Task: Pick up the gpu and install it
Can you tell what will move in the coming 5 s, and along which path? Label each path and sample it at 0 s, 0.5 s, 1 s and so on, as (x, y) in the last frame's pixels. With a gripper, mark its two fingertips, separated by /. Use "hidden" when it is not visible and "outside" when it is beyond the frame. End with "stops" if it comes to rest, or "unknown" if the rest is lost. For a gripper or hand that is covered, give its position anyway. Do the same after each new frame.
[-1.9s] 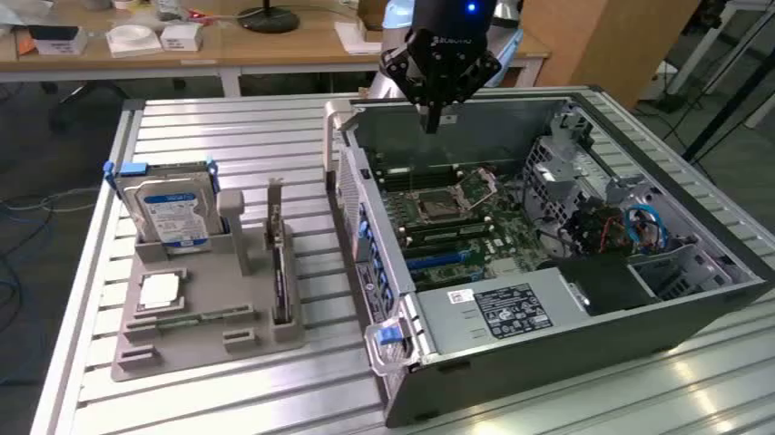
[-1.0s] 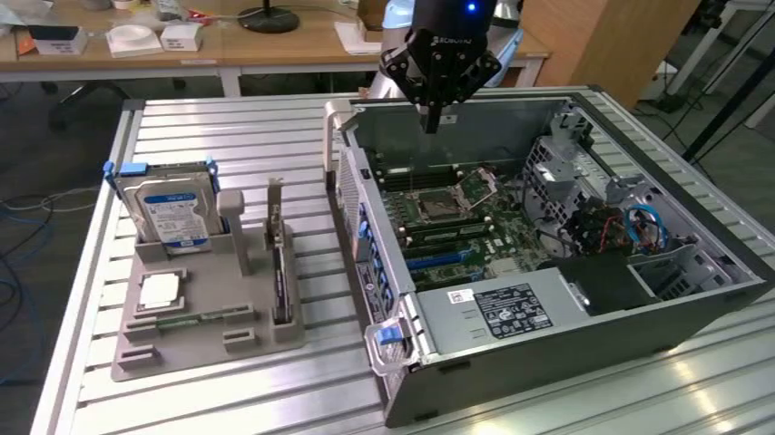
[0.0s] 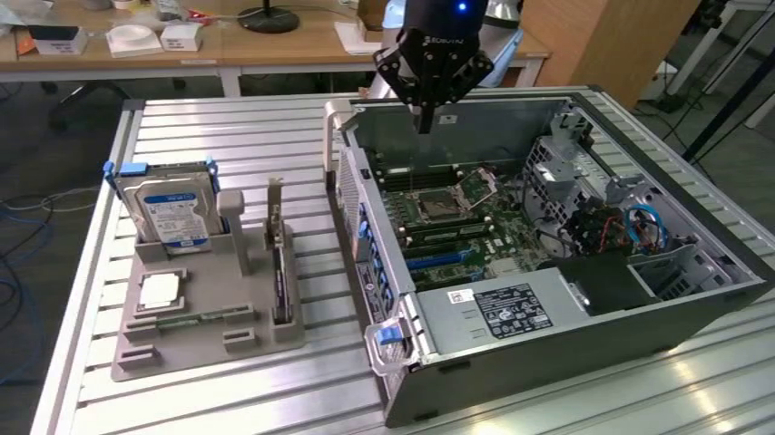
gripper: (421, 131)/(420, 131) (415, 131)/(415, 131) (411, 132)/(410, 132) (406, 132)/(406, 132) (402, 132)/(401, 132) (397, 133)/(397, 133) (394, 133)/(393, 133) (390, 133)/(389, 133) (386, 134)/(385, 134) (382, 134)/(381, 134) (378, 134)/(377, 134)

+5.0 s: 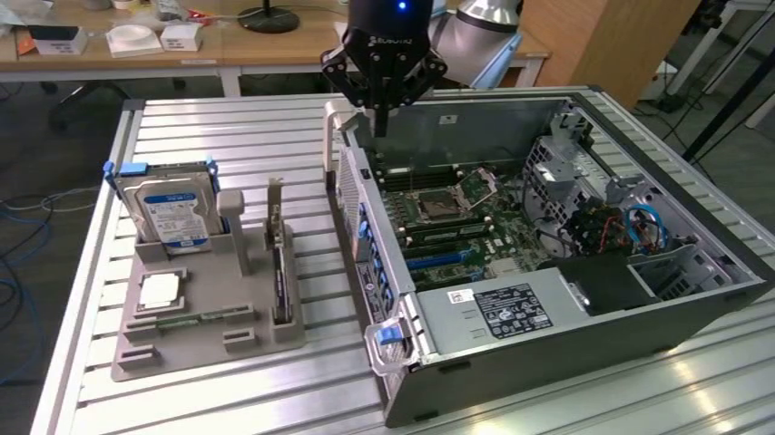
gripper: (378, 134)/(377, 134) (374, 135)/(373, 135) (370, 135)/(369, 135) (366, 135)/(366, 135) (362, 136)/(362, 136) (357, 136)/(357, 136) (354, 136)/(353, 136) (350, 137)/(350, 137) (347, 137)/(347, 137) (344, 137)/(343, 137) (341, 138)/(340, 138)

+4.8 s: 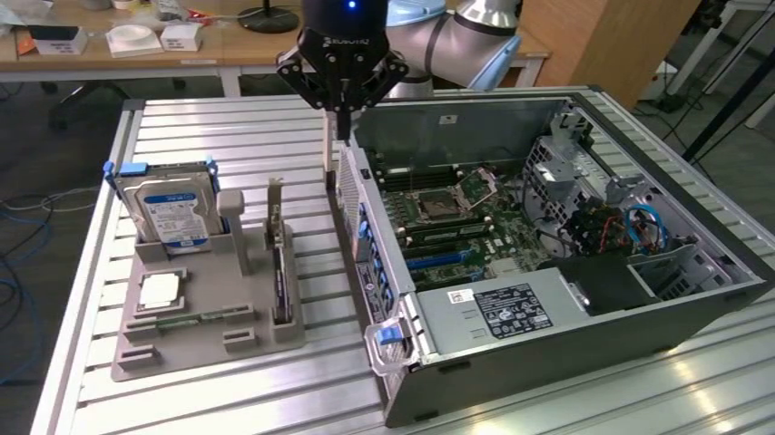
gripper: (342, 137)/(342, 137) (339, 138)/(338, 138) (334, 138)/(334, 138) (327, 139)/(327, 139) (320, 139)/(319, 139) (314, 140)/(314, 140) (308, 140)/(308, 140) (303, 141)/(302, 141) (297, 141)/(296, 141) stops

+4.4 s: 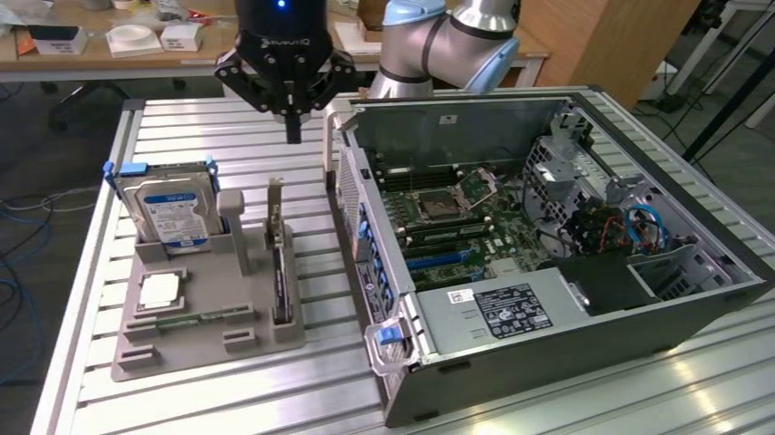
gripper: (294, 142)/(294, 142) (294, 142)/(293, 142) (293, 142)/(293, 142) (289, 142)/(289, 142) (277, 143)/(277, 143) (269, 144)/(269, 144) (269, 144)/(269, 144) (269, 144)/(269, 144) (271, 144)/(267, 144) (281, 143)/(257, 144) (284, 142)/(254, 144)

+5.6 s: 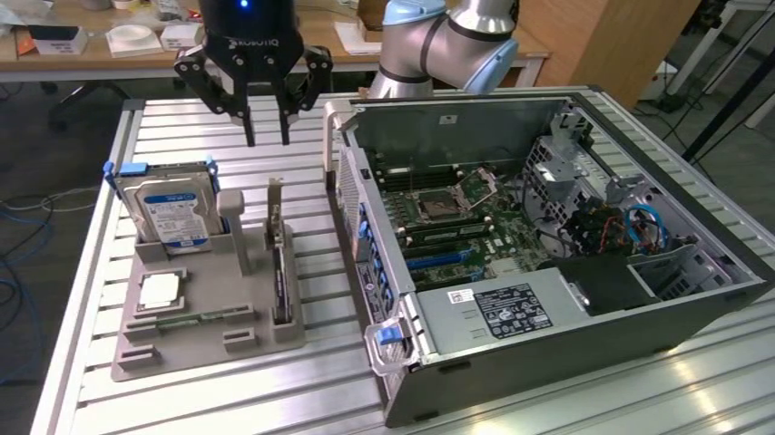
gripper: (284, 143)/(254, 144) (284, 145)/(254, 147) (285, 149)/(254, 150) (285, 154)/(255, 155) (285, 159)/(256, 161) (286, 167)/(257, 169) (288, 178)/(259, 179) (289, 186)/(260, 188) (290, 194)/(261, 196) (290, 200)/(262, 202) (290, 202)/(262, 204)

